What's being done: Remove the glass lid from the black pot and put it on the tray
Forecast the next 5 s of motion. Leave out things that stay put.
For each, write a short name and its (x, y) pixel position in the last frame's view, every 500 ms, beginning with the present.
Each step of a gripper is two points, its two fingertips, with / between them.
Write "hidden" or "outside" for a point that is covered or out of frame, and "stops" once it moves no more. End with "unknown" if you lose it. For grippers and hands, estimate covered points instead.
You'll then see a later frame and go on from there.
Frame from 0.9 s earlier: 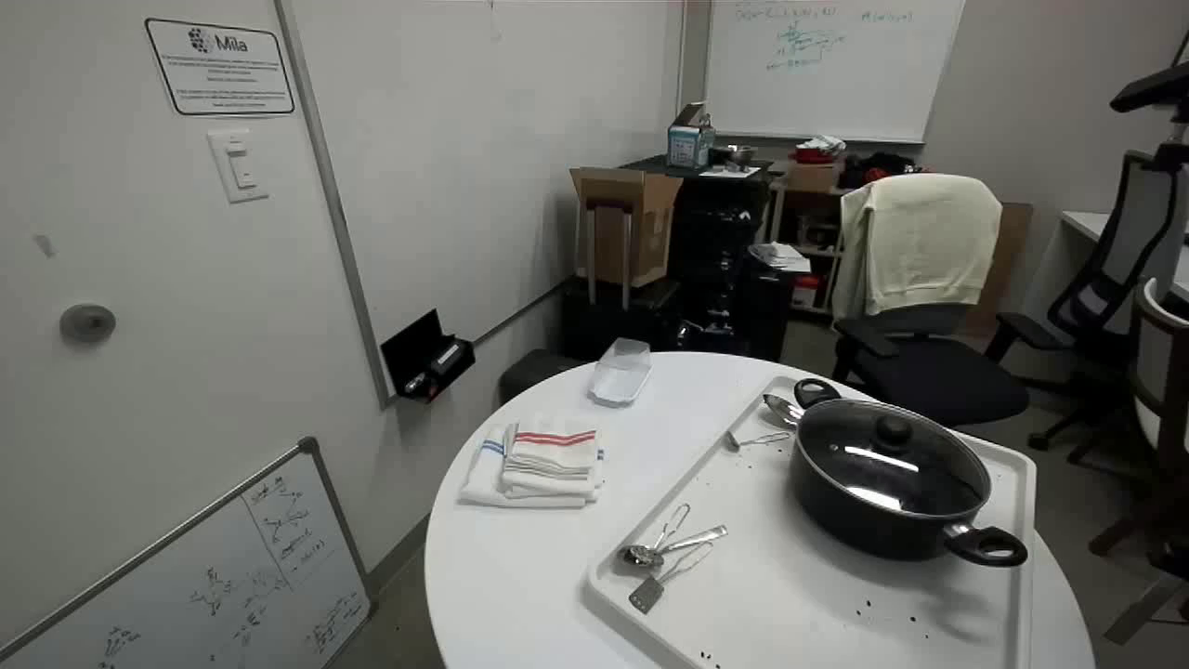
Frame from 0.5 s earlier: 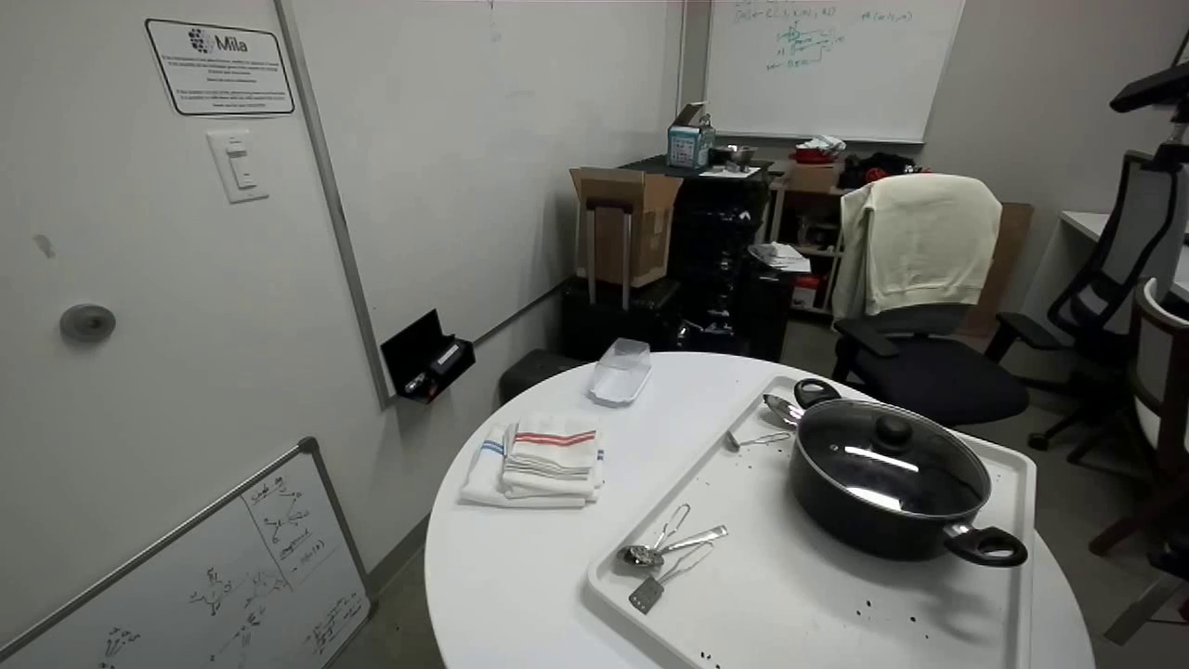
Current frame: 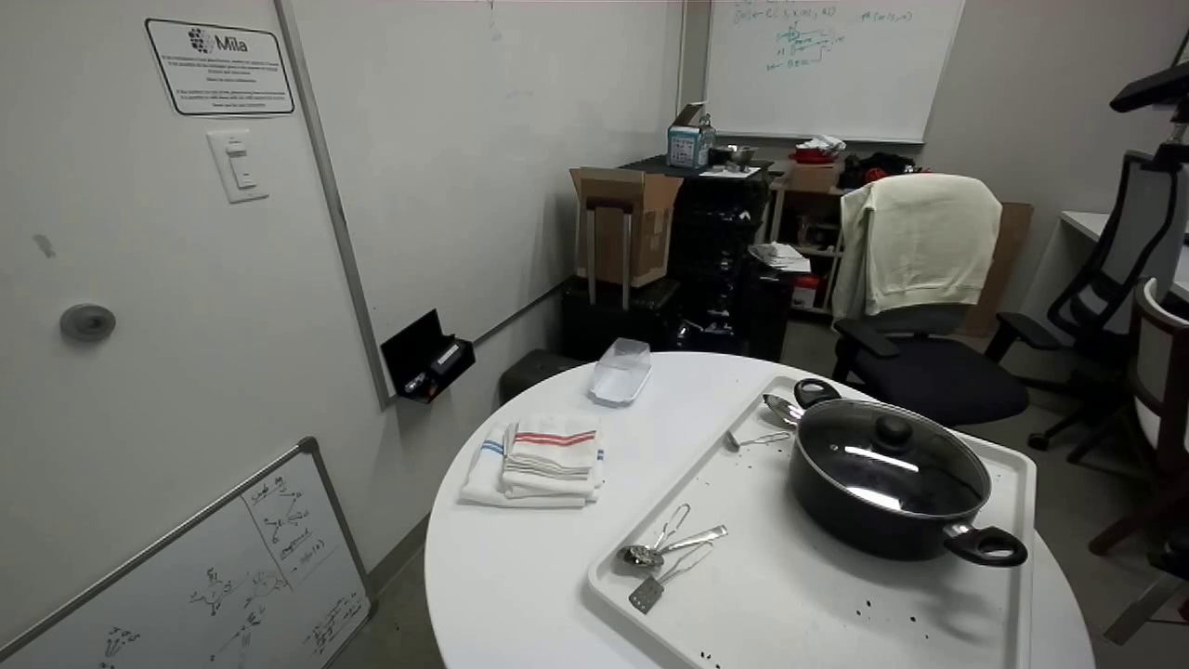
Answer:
gripper: outside (1182, 232)/outside (1087, 284)/(1113, 317) (1012, 341)/(1029, 375) (940, 379)/(952, 414) (902, 401)/(911, 436) (888, 406)/(898, 438) (885, 418)/(891, 437) (887, 414)/(892, 433) (890, 397)/(896, 416) (888, 417)/(899, 439)

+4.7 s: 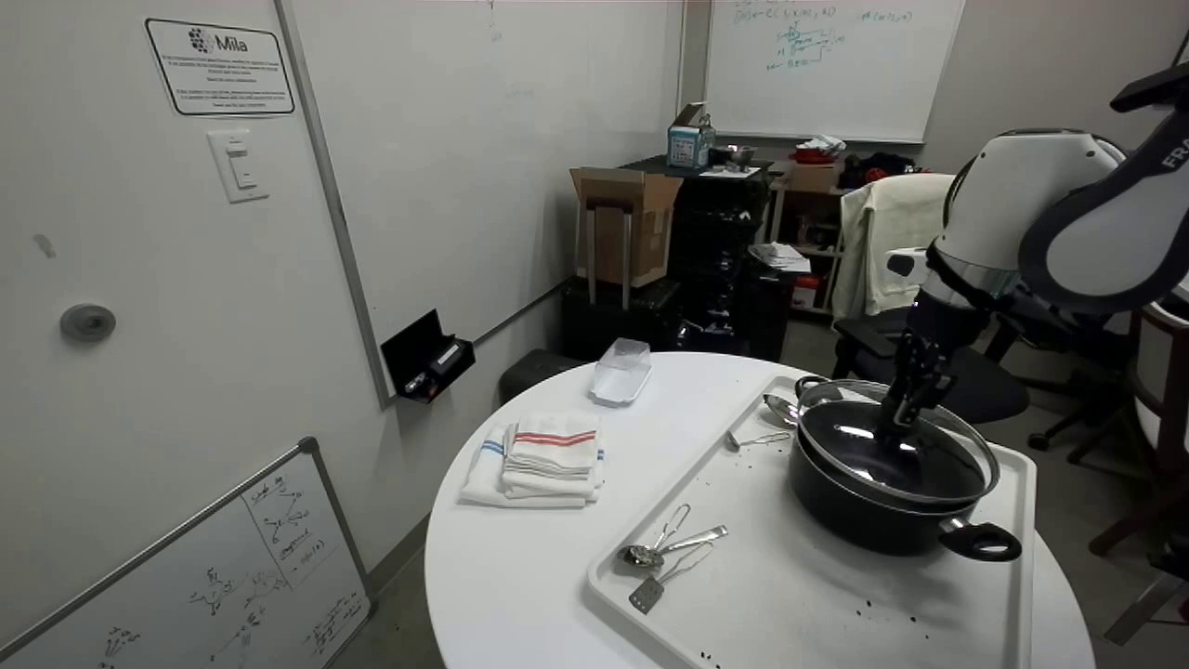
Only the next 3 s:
glass lid with black knob: (899, 442) (892, 486) (876, 526) (856, 565) (836, 605) (825, 619) (823, 626)
gripper: (892, 401)/(899, 421) (880, 437)/(896, 463) (864, 490)/(890, 524) (846, 542)/(874, 581) (822, 575)/(848, 614) (811, 584)/(834, 622) (807, 579)/(835, 627)

